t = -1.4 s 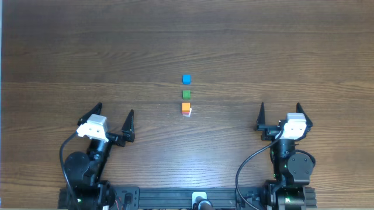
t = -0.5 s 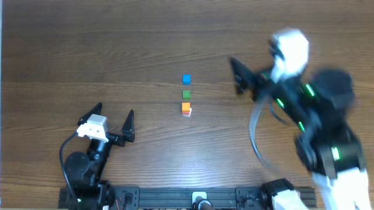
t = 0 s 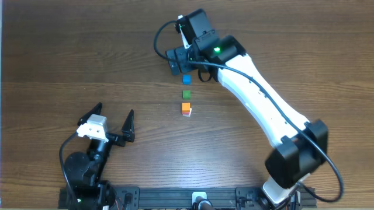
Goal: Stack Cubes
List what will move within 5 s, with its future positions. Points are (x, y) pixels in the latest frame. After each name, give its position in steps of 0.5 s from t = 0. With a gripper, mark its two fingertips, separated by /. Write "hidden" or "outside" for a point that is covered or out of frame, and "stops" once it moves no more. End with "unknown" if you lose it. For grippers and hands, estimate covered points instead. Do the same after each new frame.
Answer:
right gripper: (174, 69)/(209, 63) (173, 78)/(207, 73) (173, 87)/(206, 84) (172, 96)/(204, 94) (176, 96)/(199, 94) (180, 96)/(193, 95) (182, 96)/(191, 95) (182, 96)/(191, 94) (183, 85)/(192, 84) (182, 91)/(191, 90) (181, 101)/(191, 100)

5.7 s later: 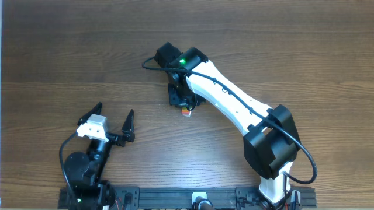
right gripper: (181, 104)/(191, 103) (181, 105)/(191, 104) (181, 105)/(191, 104) (181, 105)/(191, 104) (181, 105)/(191, 104) (181, 106)/(191, 104) (181, 106)/(191, 104) (180, 106)/(192, 104) (169, 106)/(202, 103) (167, 85)/(203, 82) (169, 82)/(203, 78)

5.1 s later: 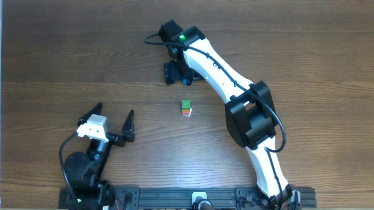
blue cube: (186, 79) (186, 79) (186, 79) (186, 79) (186, 80) (186, 81) (188, 83) (183, 69) (188, 76) (187, 85) (186, 97)
right gripper: (169, 82)/(203, 79) (169, 82)/(201, 79) (172, 79)/(201, 76) (173, 81)/(199, 78) (178, 81)/(193, 79) (181, 81)/(190, 80) (182, 83)/(192, 82) (178, 69)/(188, 68) (182, 76)/(192, 73) (181, 86)/(192, 83) (181, 98)/(192, 96)

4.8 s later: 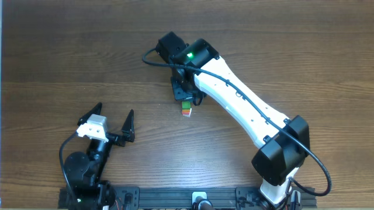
right gripper: (183, 96)/(193, 94) (178, 100)/(189, 98) (179, 101)/(189, 99) stops

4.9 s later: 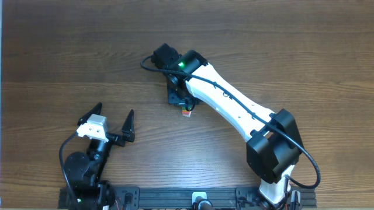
right gripper: (181, 102)/(191, 101) (180, 102)/(192, 101) (174, 103)/(198, 101) (167, 100)/(205, 97) (167, 90)/(206, 85) (169, 80)/(211, 73) (174, 62)/(219, 52) (206, 35)/(254, 25) (289, 40)/(335, 42) (286, 80)/(326, 85) (267, 106)/(306, 107)

